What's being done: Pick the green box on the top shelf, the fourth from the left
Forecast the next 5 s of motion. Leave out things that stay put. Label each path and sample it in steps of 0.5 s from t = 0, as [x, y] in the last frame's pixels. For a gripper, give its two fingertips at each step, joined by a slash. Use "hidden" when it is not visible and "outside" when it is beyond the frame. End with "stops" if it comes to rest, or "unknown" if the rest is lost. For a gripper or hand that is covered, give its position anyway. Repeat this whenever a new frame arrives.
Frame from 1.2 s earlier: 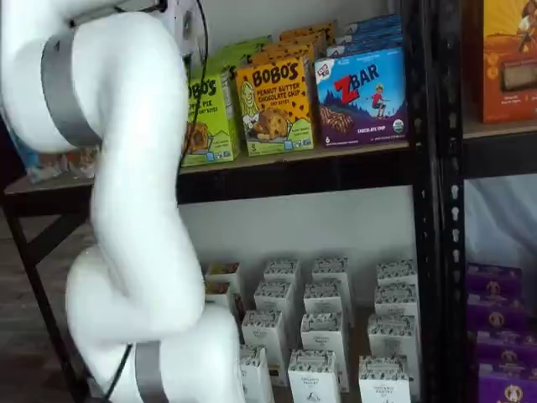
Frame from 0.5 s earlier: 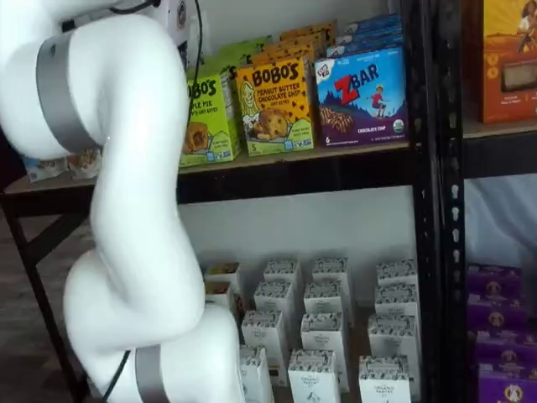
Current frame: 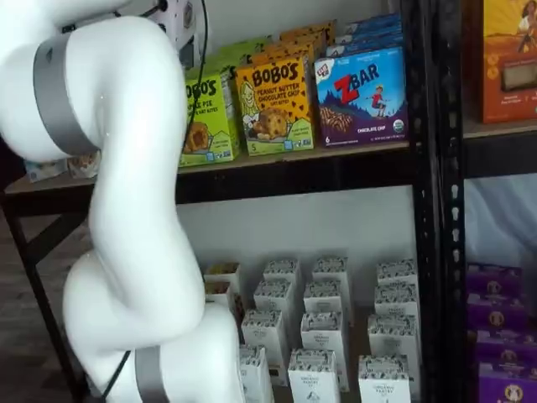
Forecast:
robot gripper: [176, 95]/[183, 88] [187, 95]/[194, 89] [196, 96]/[202, 90] [200, 99]/[206, 93] [203, 107]/[208, 100] [205, 113]/[210, 106] stops

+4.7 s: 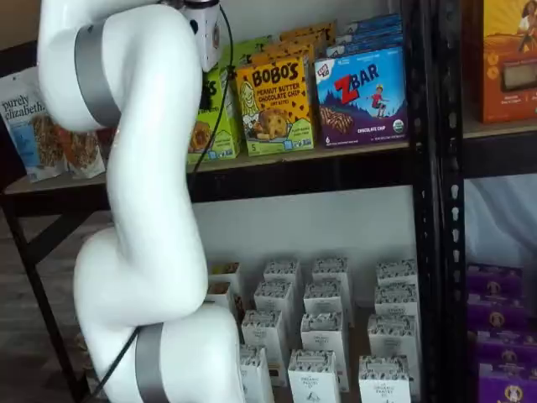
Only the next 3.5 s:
green Bobo's apple pie box: [198, 118] [197, 118] [195, 116] [190, 110] [183, 109] [178, 112] [183, 122] [185, 128]
robot gripper: [205, 110]/[208, 107] [204, 109]/[207, 107] [202, 107]/[206, 105] [197, 102]/[202, 99] [192, 100]/[197, 97] [189, 102]/[195, 100] [191, 111]/[197, 108] [193, 117]/[199, 113]

